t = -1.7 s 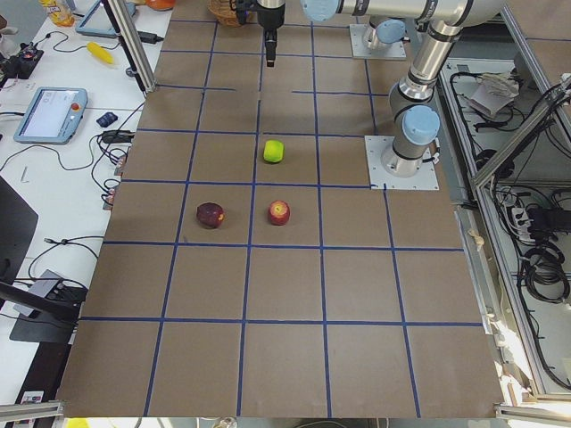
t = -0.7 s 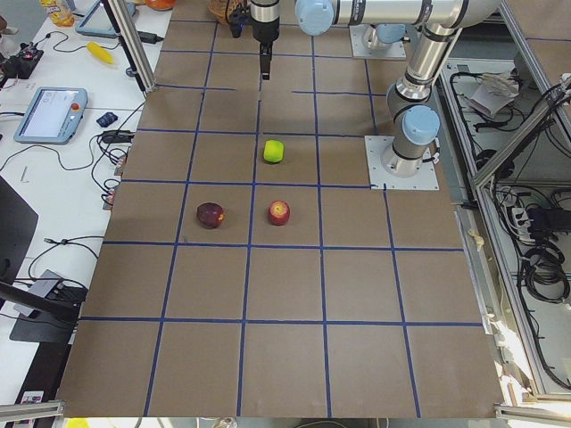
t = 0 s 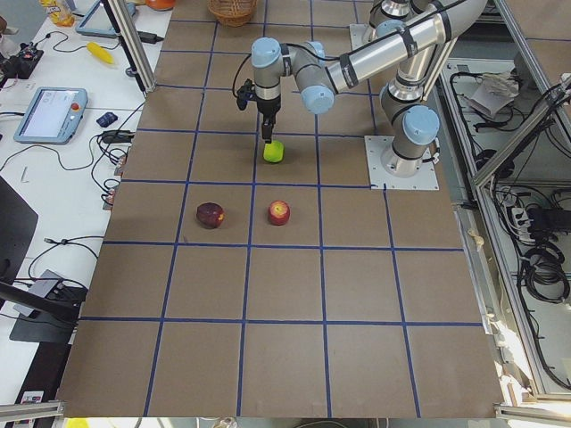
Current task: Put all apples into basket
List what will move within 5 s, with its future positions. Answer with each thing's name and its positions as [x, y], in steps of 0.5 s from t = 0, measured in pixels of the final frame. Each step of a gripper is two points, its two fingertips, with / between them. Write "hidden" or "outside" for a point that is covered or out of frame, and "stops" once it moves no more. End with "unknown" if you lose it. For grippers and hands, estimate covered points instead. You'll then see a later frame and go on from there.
green apple: [273, 151] [270, 144] [266, 137] [263, 130] [262, 112] [262, 93] [264, 86] [265, 86] hidden hidden hidden
robot's left gripper: [269, 142]/[272, 123] [272, 156]/[275, 138] [271, 159]/[274, 143] [263, 139]/[262, 124] [262, 101]/[256, 86] [268, 89]/[259, 74] [261, 88]/[251, 72] [257, 108]/[252, 91] [260, 142]/[263, 124] [263, 188]/[269, 168] [263, 214]/[272, 194]
robot's right gripper: outside outside outside outside outside outside outside [264, 1]/outside [260, 41]/[266, 30] [263, 72]/[265, 60] [264, 88]/[261, 76]

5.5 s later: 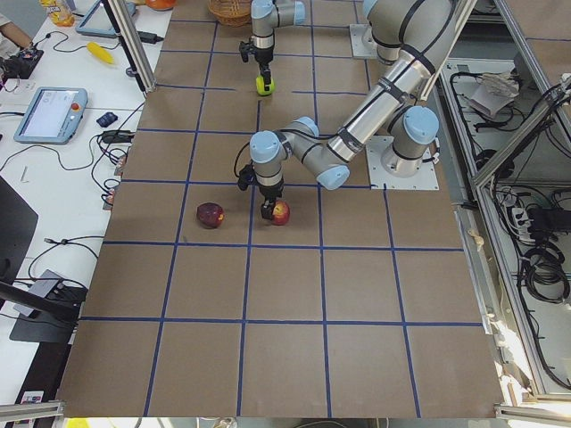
green apple: [265, 86] [256, 67] [246, 48] [237, 28] [232, 3] hidden hidden hidden hidden hidden hidden
red-yellow apple: [278, 212] [273, 197] [268, 182] [262, 161] [257, 113] [258, 89] [259, 89] [260, 89] hidden hidden [260, 89]
robot's left gripper: [272, 219]/[280, 198] [275, 220]/[282, 200] [275, 215]/[280, 198] [258, 177]/[261, 160] [255, 126]/[253, 112] [258, 97]/[252, 84] [265, 97]/[257, 82] [255, 97]/[247, 82] [233, 119]/[231, 101] [211, 174]/[218, 154] [200, 206]/[210, 186]
robot's right gripper: [268, 92]/[264, 81] [267, 92]/[264, 81] [255, 74]/[254, 64] [237, 37]/[239, 28] [231, 8]/outside outside outside outside outside outside [247, 46]/[251, 36]

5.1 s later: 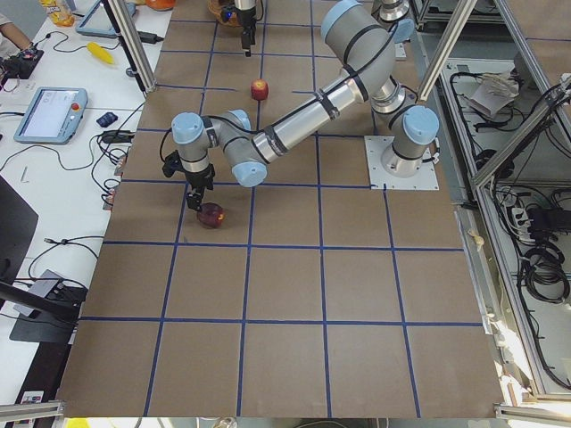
red-yellow apple: [260, 89] [260, 89] [260, 89] [260, 89] hidden hidden [243, 18] hidden hidden hidden hidden
dark red apple: [210, 214] [210, 214] [209, 212] [213, 190] [223, 144] [232, 112] [244, 90] [259, 86] stops
robot's left gripper: [200, 209]/[210, 189] [203, 223]/[214, 203] [205, 226]/[215, 207] [210, 201]/[217, 184] [227, 146]/[227, 129] [243, 112]/[238, 98] [246, 95]/[240, 83] [264, 94]/[257, 82] [263, 87]/[255, 73] [260, 73]/[255, 57] [273, 56]/[273, 37]
robot's right gripper: [248, 54]/[252, 43] [255, 78]/[260, 67] [258, 89]/[263, 78] [258, 95]/[263, 84] [258, 97]/[262, 87] [246, 65]/[252, 55] [242, 16]/[247, 7] outside outside outside outside

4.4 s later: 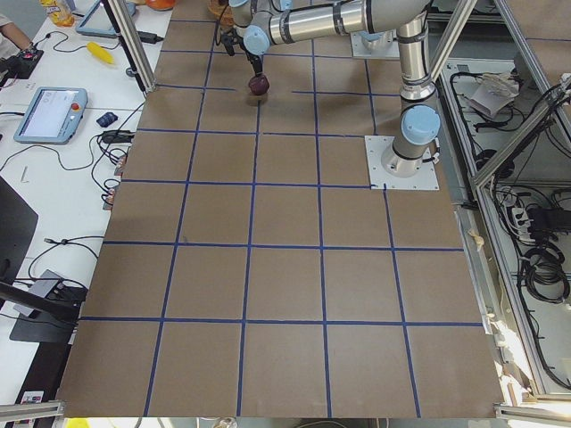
dark red apple: [259, 84] [259, 84] [259, 84] [259, 84] [259, 84] [259, 84] [259, 84] [259, 84] [259, 84] [259, 84] [253, 69]
robot's left gripper: [258, 76]/[251, 60] [271, 59]/[271, 41] [272, 59]/[275, 41] [268, 61]/[272, 43] stops
robot's right gripper: outside outside outside outside [236, 10]/outside [242, 41]/[248, 30] [252, 71]/[257, 59] [255, 83]/[257, 70] [258, 88]/[260, 76] [261, 92]/[263, 80] [257, 88]/[258, 78]

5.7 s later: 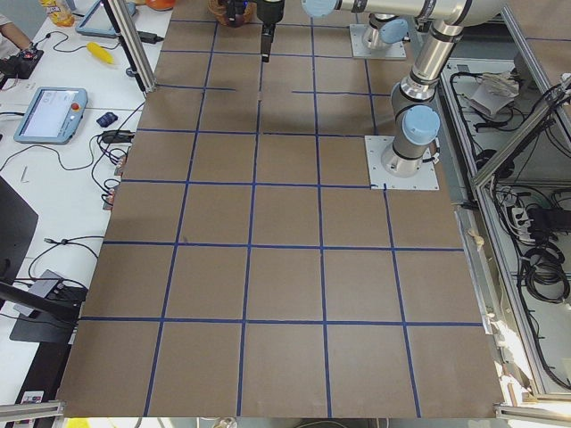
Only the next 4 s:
dark red apple: [235, 18] [231, 4] stops
robot's right gripper: [234, 28]/[238, 18] outside outside [230, 2]/outside outside outside outside outside outside

